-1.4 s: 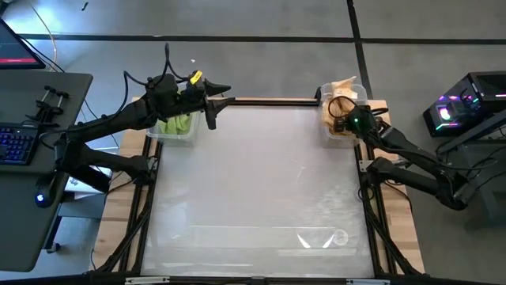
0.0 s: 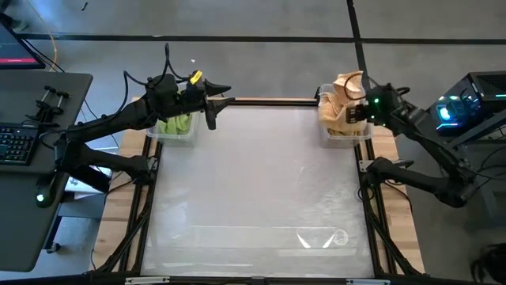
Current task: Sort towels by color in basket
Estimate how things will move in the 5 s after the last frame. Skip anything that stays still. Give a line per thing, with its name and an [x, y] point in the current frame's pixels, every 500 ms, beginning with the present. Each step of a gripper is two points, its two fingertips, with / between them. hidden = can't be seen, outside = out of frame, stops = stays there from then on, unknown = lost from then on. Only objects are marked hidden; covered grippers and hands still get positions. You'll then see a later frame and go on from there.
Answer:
robot's left gripper: [231, 89]/[235, 98] [231, 89]/[235, 98] [231, 89]/[235, 98] [231, 89]/[235, 98] [231, 89]/[235, 98] [231, 89]/[235, 98] [231, 88]/[235, 98] [231, 87]/[235, 97] [220, 77]/[224, 86] [218, 75]/[223, 83] [218, 79]/[223, 85]
robot's right gripper: [355, 109]/[363, 108] [349, 99]/[357, 97] [348, 105]/[355, 103] [338, 112]/[343, 111] [339, 119]/[343, 118] [330, 103]/[337, 102] [335, 114]/[336, 114] [338, 103]/[343, 103] [334, 102]/[337, 100] [343, 141]/[341, 137] [335, 159]/[334, 157]

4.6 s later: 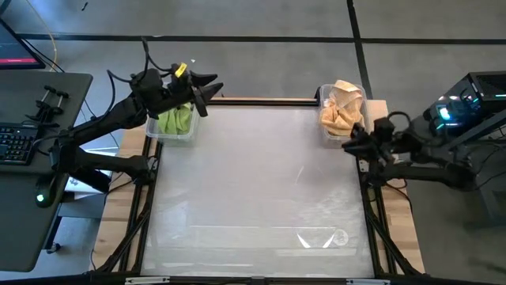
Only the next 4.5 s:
robot's left gripper: [218, 76]/[223, 84] [218, 79]/[223, 85] [219, 81]/[223, 87] [219, 82]/[223, 87] [221, 86]/[225, 94] [221, 103]/[224, 108] [189, 132]/[186, 141] [187, 148]/[185, 159] [199, 160]/[198, 170] [200, 161]/[198, 171]
robot's right gripper: [343, 149]/[340, 145] [330, 159]/[330, 158] [318, 163]/[318, 163] stops

